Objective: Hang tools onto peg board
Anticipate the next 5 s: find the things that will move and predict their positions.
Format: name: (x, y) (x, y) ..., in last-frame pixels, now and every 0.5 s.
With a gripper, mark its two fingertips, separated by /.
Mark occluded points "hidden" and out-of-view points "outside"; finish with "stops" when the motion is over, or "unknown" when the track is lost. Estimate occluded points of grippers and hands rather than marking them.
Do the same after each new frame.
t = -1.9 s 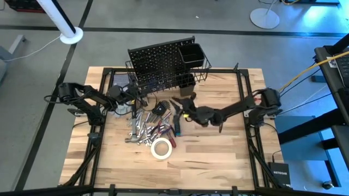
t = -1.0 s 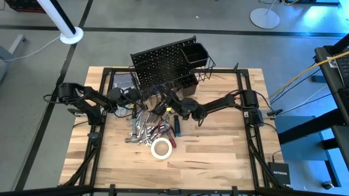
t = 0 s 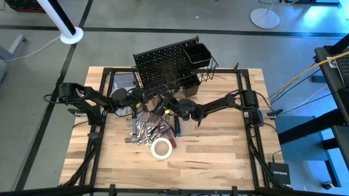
robot's left gripper: (156, 92)/(157, 95) (155, 90)/(157, 96) (150, 88)/(152, 94) (147, 89)/(149, 95) (146, 84)/(149, 90) (140, 89)/(142, 94) (136, 93)/(138, 98) (142, 86)/(145, 91) (140, 86)/(144, 91) (140, 78)/(144, 83) (137, 74)/(141, 78)
robot's right gripper: (154, 90)/(155, 90) (154, 93)/(156, 91) (155, 96)/(158, 92) (155, 102)/(157, 98) (154, 105)/(156, 101) (154, 112)/(156, 107) (160, 120)/(161, 116) (162, 121)/(163, 117) (164, 123)/(165, 118) (166, 123)/(168, 118) (167, 123)/(168, 118)

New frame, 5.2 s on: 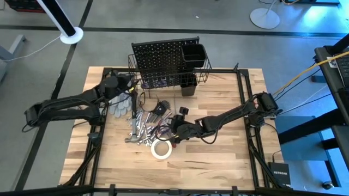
claw hammer: (134, 121) (134, 121) (134, 121) (134, 121) (134, 121) (134, 121) (134, 121) (133, 121) (132, 121) (131, 119) (135, 112)
robot's left gripper: (135, 77)/(139, 81) (140, 103)/(142, 109) (148, 118)/(148, 124) (152, 122)/(152, 129) (139, 125)/(140, 131) (134, 125)/(134, 131) (136, 127)/(131, 131) (137, 129)/(131, 131) (135, 130)/(133, 131) (138, 129)/(136, 131) (142, 121)/(140, 124)
robot's right gripper: (168, 123)/(169, 118) (184, 127)/(186, 123) (180, 131)/(185, 124) (180, 131)/(185, 123) (181, 132)/(185, 124) stops

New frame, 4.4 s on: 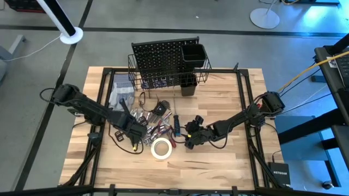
claw hammer: (130, 120) (134, 113) (138, 106) (124, 81) (123, 75) (131, 80) (138, 87) (143, 90) (146, 91) (146, 90) (150, 89)
robot's left gripper: (138, 130)/(135, 131) (141, 123)/(140, 126) (141, 107)/(141, 111) (127, 73)/(127, 78) (125, 65)/(125, 70) (133, 79)/(132, 84) (140, 82)/(139, 87) (143, 85)/(142, 89) (147, 86)/(146, 91) (147, 86)/(147, 91) (142, 74)/(143, 85)
robot's right gripper: (181, 134)/(185, 126) (180, 134)/(184, 126) (180, 135)/(183, 127) (180, 135)/(183, 127) (178, 134)/(181, 125) (171, 110)/(175, 98) (156, 102)/(159, 88) (154, 99)/(155, 92) (154, 100)/(156, 88) (155, 96)/(155, 91) (165, 90)/(166, 85)

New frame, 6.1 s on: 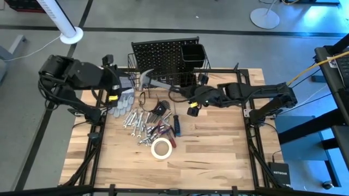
claw hammer: (162, 85) (158, 90) (156, 89) (156, 87) (155, 87) (154, 88) (154, 88) (154, 79) (154, 72) (154, 66) (157, 65)
robot's left gripper: (130, 75)/(132, 86) (145, 88)/(145, 99) (150, 83)/(151, 93) (148, 80)/(148, 90) (147, 79)/(148, 87) (146, 80)/(146, 88) (146, 84)/(146, 87) (140, 77)/(140, 81) (135, 63)/(136, 67) (138, 63)/(139, 66) (142, 66)/(142, 69)
robot's right gripper: (184, 94)/(186, 90) (177, 101)/(178, 97) (176, 96)/(177, 92) (175, 90)/(176, 86) (174, 92)/(175, 88) (172, 92)/(173, 87) (172, 92)/(173, 87) (176, 100)/(180, 85) (193, 105)/(197, 92) (197, 111)/(201, 98) (196, 112)/(201, 99)

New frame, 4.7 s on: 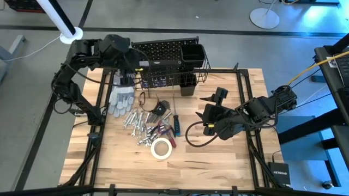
claw hammer: (154, 64) (158, 66) (162, 68) (162, 72) stops
blue and black screwdriver: (176, 117) (176, 117) (176, 117) (176, 117) (176, 117) (176, 117) (176, 116) (176, 116) (176, 116) (180, 116) (190, 116)
robot's left gripper: (140, 62)/(140, 65) (145, 63)/(145, 67) (152, 65)/(152, 69) (152, 64)/(152, 70) (144, 59)/(145, 67) (137, 87)/(134, 96) (139, 121)/(137, 129) (156, 123)/(156, 130) (170, 116)/(171, 123) (183, 118)/(182, 125) (186, 122)/(185, 128)
robot's right gripper: (196, 112)/(201, 99) (196, 113)/(200, 100) (196, 113)/(200, 100) (196, 114)/(200, 101) (196, 114)/(200, 101) (197, 121)/(200, 108) (197, 131)/(202, 122) (188, 128)/(191, 119) (186, 122)/(190, 114) (189, 126)/(192, 118) (190, 132)/(193, 125)

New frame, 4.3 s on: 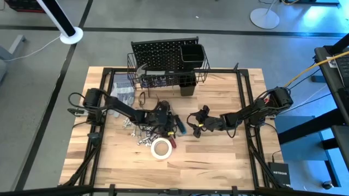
blue and black screwdriver: (176, 116) (186, 116) (193, 117) (190, 118) (188, 121) (187, 123) (186, 124) (184, 124) (186, 120) (190, 117) (192, 116)
robot's left gripper: (178, 118)/(178, 124) (185, 121)/(184, 127) (187, 124)/(185, 131) (189, 130)/(187, 137) (190, 127)/(188, 134) (188, 121)/(185, 127) (188, 125)/(185, 130) (187, 126)/(186, 129) (191, 120)/(190, 123) (199, 112)/(198, 116) (200, 112)/(199, 115)
robot's right gripper: (187, 123)/(190, 115) (189, 132)/(192, 124) (189, 132)/(193, 124) (195, 123)/(199, 115) (192, 124)/(197, 116) (192, 126)/(196, 118) (192, 127)/(196, 119) (198, 126)/(202, 118) (208, 126)/(210, 117) (211, 122)/(213, 114) (207, 116)/(209, 106)

